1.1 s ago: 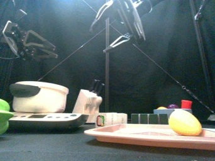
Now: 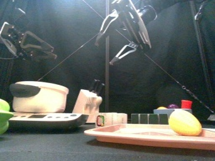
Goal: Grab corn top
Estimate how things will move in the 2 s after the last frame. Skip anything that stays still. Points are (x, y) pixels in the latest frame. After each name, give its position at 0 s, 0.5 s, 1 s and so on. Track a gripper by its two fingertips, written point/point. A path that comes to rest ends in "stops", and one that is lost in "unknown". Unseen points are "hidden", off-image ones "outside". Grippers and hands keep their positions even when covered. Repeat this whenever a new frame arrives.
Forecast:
right gripper: (96, 45)/(111, 64) (103, 51)/(118, 70) (132, 67)/(151, 83) (166, 91)/(188, 102) (171, 119)/(192, 122)

